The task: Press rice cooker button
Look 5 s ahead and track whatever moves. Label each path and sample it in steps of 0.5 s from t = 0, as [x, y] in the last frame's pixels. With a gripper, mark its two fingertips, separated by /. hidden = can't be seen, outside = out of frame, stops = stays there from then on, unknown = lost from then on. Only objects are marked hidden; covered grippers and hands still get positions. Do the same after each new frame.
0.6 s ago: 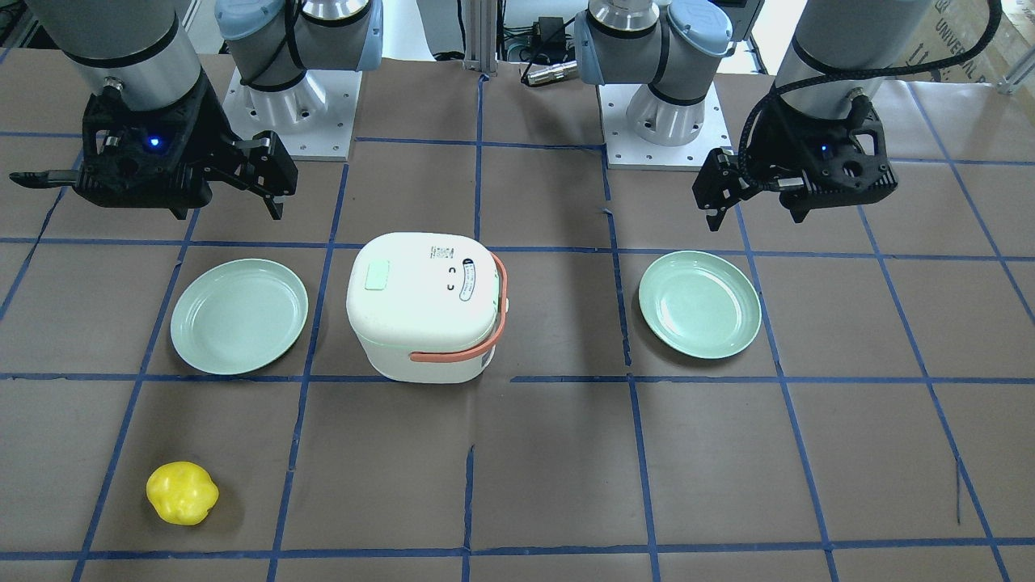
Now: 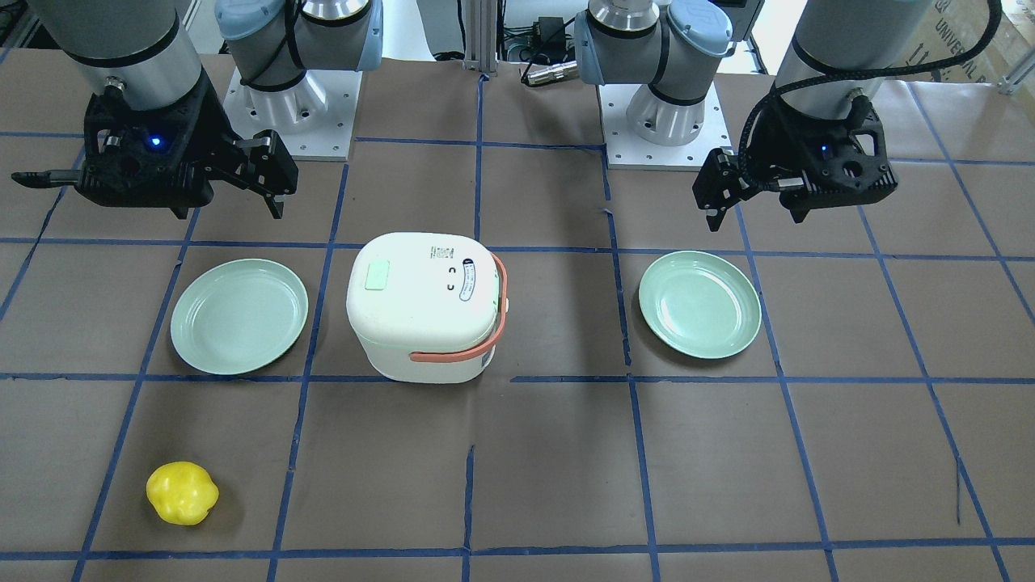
robot's right gripper: [276, 212]/[188, 212] [276, 213]/[189, 212] [279, 213]/[192, 213] [287, 212]/[201, 213] [287, 212]/[201, 212] [287, 211]/[201, 211] [285, 212]/[205, 212] [267, 219]/[228, 218] [308, 212]/[305, 211] [369, 232]/[367, 232] [374, 267]/[373, 267]

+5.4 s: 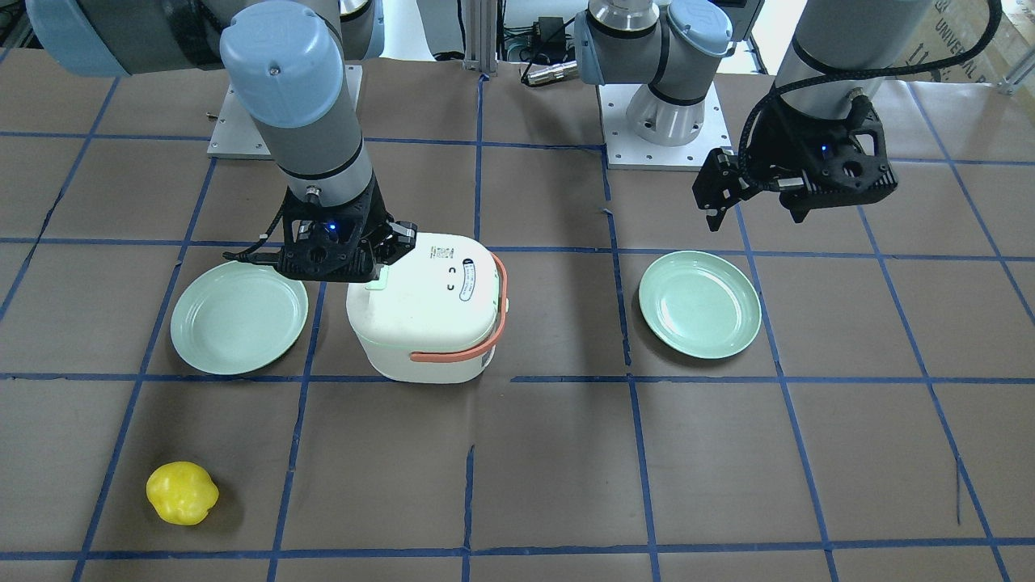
white rice cooker lid: [424, 288] [424, 288] [424, 287] [423, 285] [422, 283] [436, 260] [452, 254] [468, 250] [484, 246] stops
robot's right gripper: [375, 274]/[374, 274] [376, 272]/[375, 272] [378, 274]/[377, 274] [379, 277]/[378, 277] [377, 269]/[373, 269] [340, 256]/[313, 254] [307, 248]/[222, 243] [289, 251]/[204, 245] [297, 251]/[213, 247] stops

